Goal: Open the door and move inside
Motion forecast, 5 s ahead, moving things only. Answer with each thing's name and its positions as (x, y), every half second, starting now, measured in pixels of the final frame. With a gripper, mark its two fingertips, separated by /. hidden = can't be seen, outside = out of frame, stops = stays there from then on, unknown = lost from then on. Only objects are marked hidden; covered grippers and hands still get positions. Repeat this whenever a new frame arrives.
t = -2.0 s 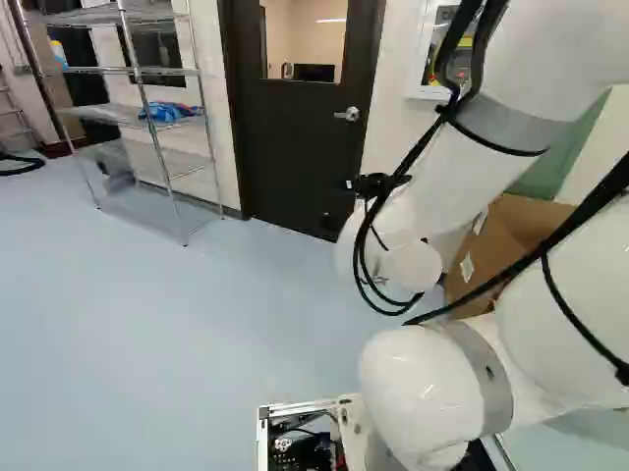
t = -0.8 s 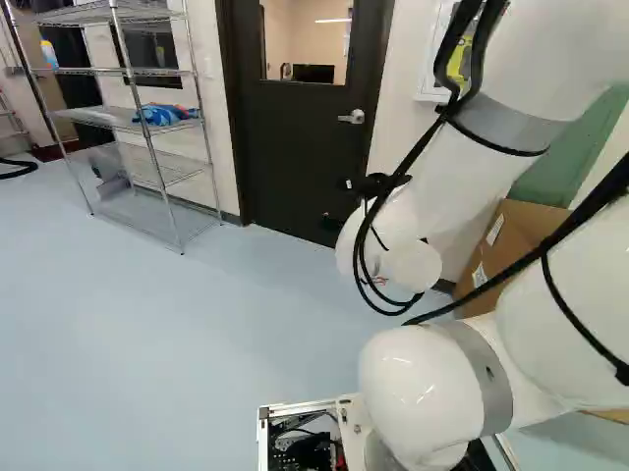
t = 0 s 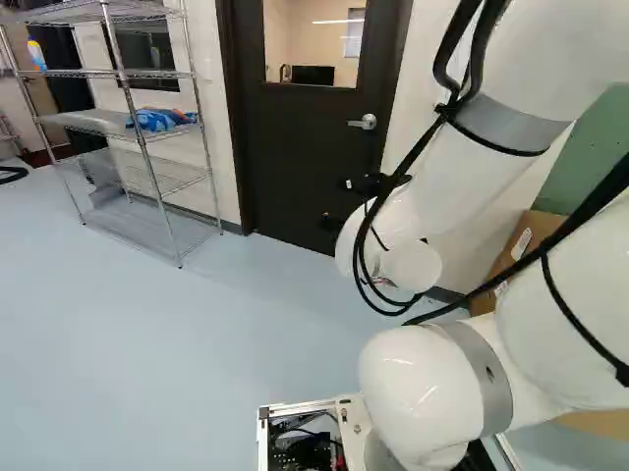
dark door with window: (310, 120) (297, 125) (277, 129) (259, 131) (254, 134) (254, 137) (261, 139) (268, 142) stops
robot's right gripper: (326, 213)/(368, 211) (326, 213)/(368, 211) (326, 213)/(368, 211) (326, 213)/(368, 211) (326, 213)/(368, 211) (326, 213)/(368, 211) (326, 213)/(368, 211) (326, 213)/(368, 211) (325, 213)/(367, 211) (324, 203)/(366, 201) (323, 186)/(364, 185)

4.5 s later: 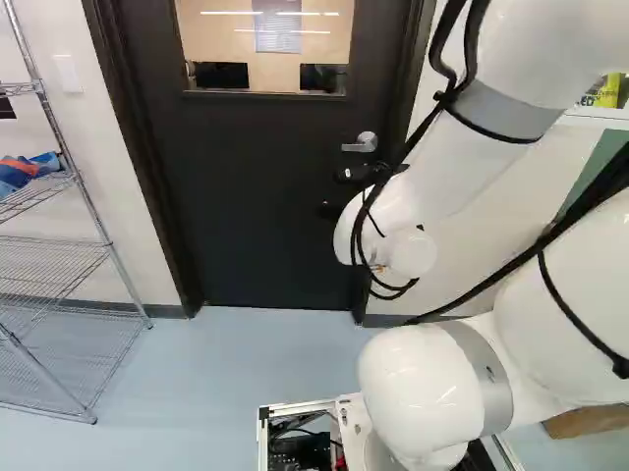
robot's right gripper: (324, 203)/(366, 201) (323, 186)/(364, 185) (321, 170)/(361, 169) (319, 155)/(359, 155) (317, 141)/(357, 141) (317, 131)/(356, 131) (318, 131)/(357, 132) (318, 140)/(355, 141) (318, 150)/(354, 151) (317, 160)/(353, 161) (320, 163)/(356, 165)

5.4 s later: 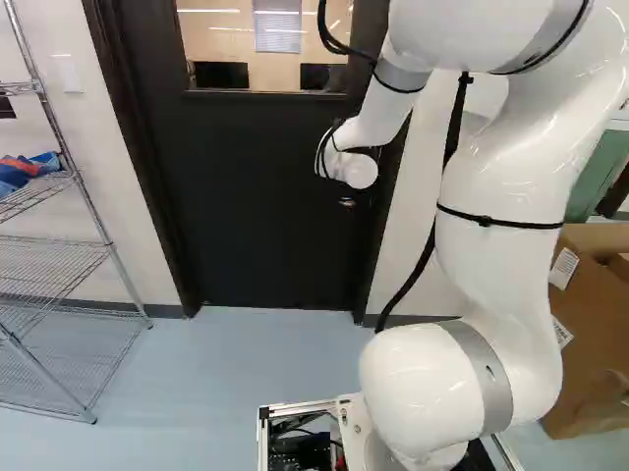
dark door with window: (269, 142) (269, 142) (269, 141) (268, 140) (266, 138) (265, 137) (264, 136) (264, 136) (263, 136) (261, 135) (257, 133)
robot's right gripper: (330, 159)/(363, 166) (333, 154)/(364, 166) (329, 151)/(359, 161) (327, 148)/(355, 159) (322, 145)/(349, 156) (319, 144)/(346, 155) (310, 146)/(339, 155) (287, 147)/(318, 150) (274, 146)/(304, 147) (267, 144)/(296, 145) (269, 147)/(299, 148)

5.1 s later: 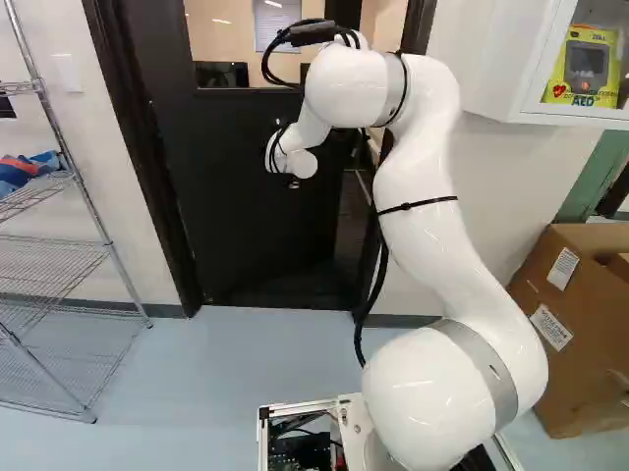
robot's right gripper: (269, 147)/(300, 148) (273, 151)/(305, 152) (277, 155)/(309, 155) (282, 159)/(316, 159) (287, 164)/(322, 162) (291, 170)/(327, 166) (297, 176)/(335, 171) (311, 180)/(350, 175) (323, 181)/(363, 177) stops

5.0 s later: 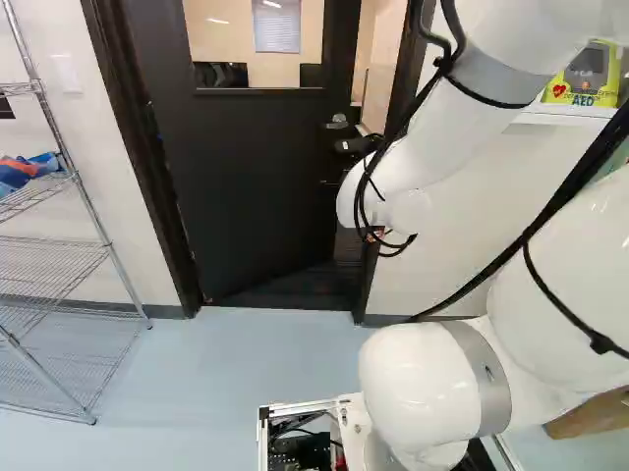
dark door with window: (257, 132) (257, 133) (258, 135) (264, 139) (270, 142) (279, 146) (288, 150) (297, 154) (306, 158) (311, 160) (313, 161)

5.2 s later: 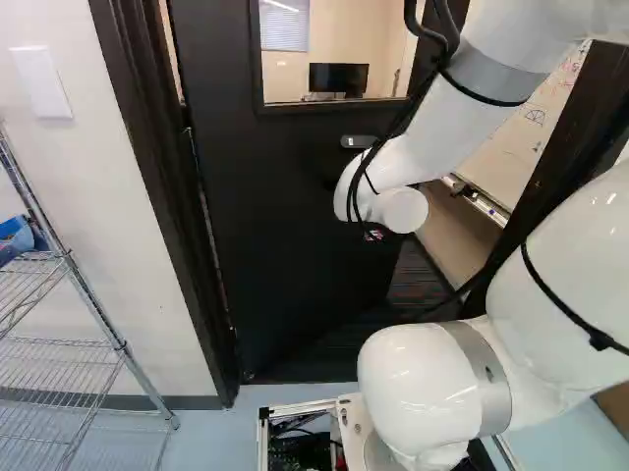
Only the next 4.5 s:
dark door with window: (313, 161) (313, 161) (310, 160) (301, 158) (292, 155) (281, 154) (271, 152) (262, 151) (253, 151) (244, 151)
robot's right gripper: (330, 178)/(371, 179) (340, 174)/(379, 183) (342, 171)/(379, 185) (332, 168)/(368, 180) (322, 164)/(357, 176) (313, 161)/(347, 172) (303, 158)/(336, 168) (292, 155)/(324, 163) (280, 153)/(312, 159) (269, 153)/(301, 157)

